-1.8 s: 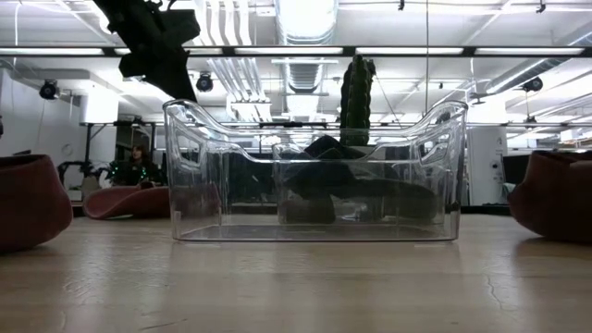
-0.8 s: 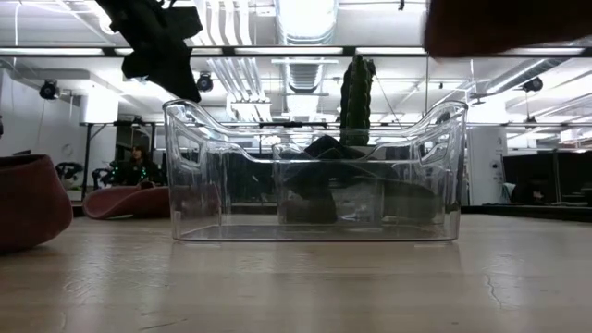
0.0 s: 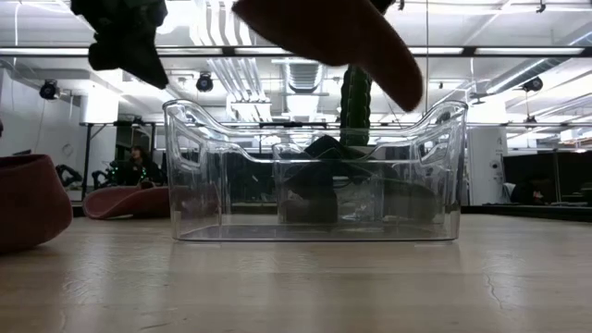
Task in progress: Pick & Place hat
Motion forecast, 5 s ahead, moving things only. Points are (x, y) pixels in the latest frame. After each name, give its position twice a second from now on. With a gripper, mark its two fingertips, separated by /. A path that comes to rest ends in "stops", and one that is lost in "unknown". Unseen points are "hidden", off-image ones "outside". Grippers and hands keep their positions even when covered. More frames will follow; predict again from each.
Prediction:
dusty red felt hat: (338, 39) (310, 91) (309, 107) (307, 120) (313, 155) (319, 190) stops
robot's left gripper: (163, 84)/(166, 81) (154, 88)/(156, 85) (151, 99)/(153, 96) (152, 98)/(155, 95) (152, 98)/(155, 95) (81, 67)/(83, 58) (27, 17)/(30, 6) outside outside outside outside
robot's right gripper: (353, 42)/(353, 43) (330, 97)/(330, 97) (330, 105)/(330, 106) (335, 100)/(329, 109) (330, 98)/(323, 109) (357, 47)/(350, 58) (391, 13)/(386, 23) outside outside/(424, 7) stops

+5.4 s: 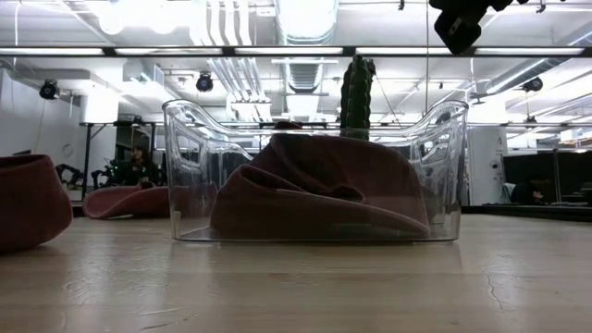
dusty red felt hat: (29, 203) (29, 203) (29, 203) (29, 203) (29, 203) (30, 203) (29, 208) (26, 220) (120, 51) (180, 15) (231, 12)
robot's right gripper: outside/(432, 1) outside/(432, 2) outside/(432, 1) outside/(432, 2) outside/(432, 2) outside/(432, 2) outside/(432, 2) outside/(432, 2) outside/(431, 1) outside outside

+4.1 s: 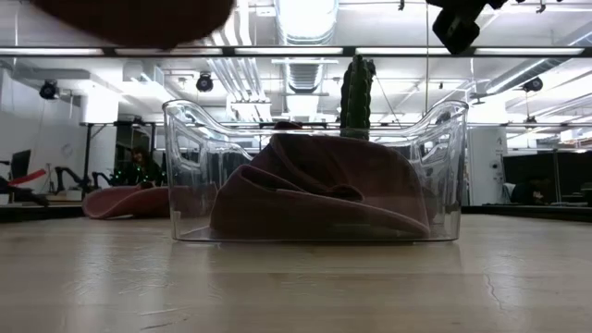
dusty red felt hat: (139, 18) (190, 14) (241, 11) (292, 8) (294, 13) (296, 17) (298, 13) (302, 8) (313, 12) (333, 13) (366, 21)
robot's right gripper: outside outside outside outside outside outside outside outside outside outside (361, 15)/(361, 16)

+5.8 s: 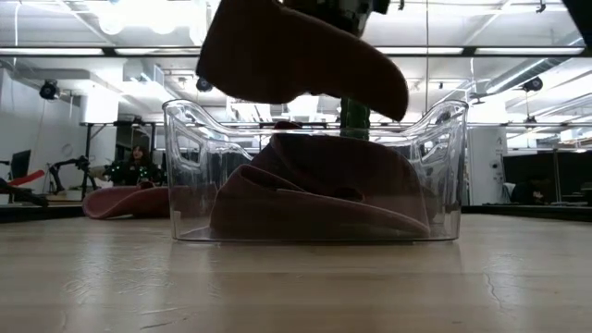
dusty red felt hat: (319, 190) (319, 191) (319, 193) (317, 197) (317, 197) (317, 199) stops
dusty red felt hat: (298, 59) (303, 102) (306, 138) (302, 142) (309, 149) (307, 154) (307, 156) (304, 161) stops
robot's left gripper: outside outside (80, 11)/(77, 7) (80, 11)/(77, 8) (80, 12)/(77, 8) (80, 11)/(77, 8) (80, 11)/(76, 8) (81, 11)/(76, 8) (81, 11)/(76, 8) (81, 11)/(76, 8) outside
robot's right gripper: (308, 69)/(308, 70) (297, 117)/(297, 118) (301, 128)/(301, 133) (305, 122)/(305, 140) (317, 117)/(314, 133) (292, 106)/(289, 119) (272, 122)/(271, 126) (264, 133)/(264, 134) (262, 128)/(261, 133) (240, 77)/(239, 89) (283, 27)/(281, 36)

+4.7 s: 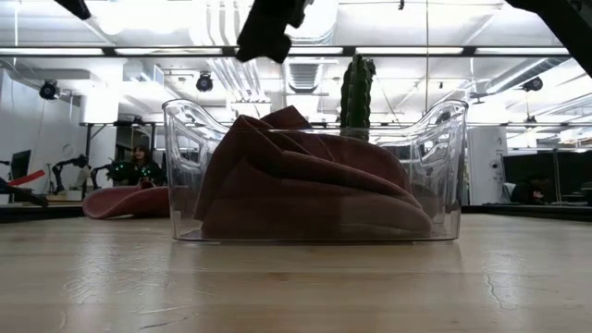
robot's left gripper: (84, 10)/(80, 7) outside outside (189, 49)/(193, 47) (175, 81)/(180, 79) (162, 128)/(167, 128) (171, 157)/(177, 157) (159, 160)/(171, 162) (150, 161)/(166, 155) (145, 166)/(164, 165) (142, 177)/(162, 177)
robot's right gripper: (241, 46)/(240, 58) (307, 14)/(305, 21) outside outside outside outside stops

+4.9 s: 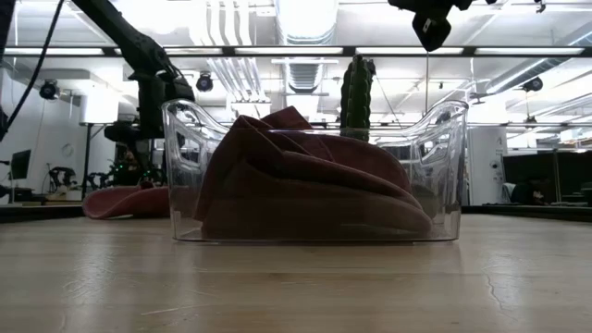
dusty red felt hat: (149, 202) (147, 202) (147, 203) (148, 203) (148, 203) (157, 203) (165, 198) (172, 191) (195, 137) (231, 52) (293, 21)
robot's left gripper: (144, 172)/(164, 171) (136, 190)/(157, 191) (144, 195)/(166, 196) (129, 165)/(151, 169) (121, 187)/(143, 193) (132, 209)/(157, 209) (146, 211)/(169, 209) (155, 209)/(156, 209) (168, 146)/(168, 146) (200, 55)/(200, 55) (259, 12)/(259, 12)
robot's right gripper: outside outside outside outside/(389, 1) outside outside/(389, 2) outside/(390, 2) outside/(390, 2) outside/(390, 2) outside outside

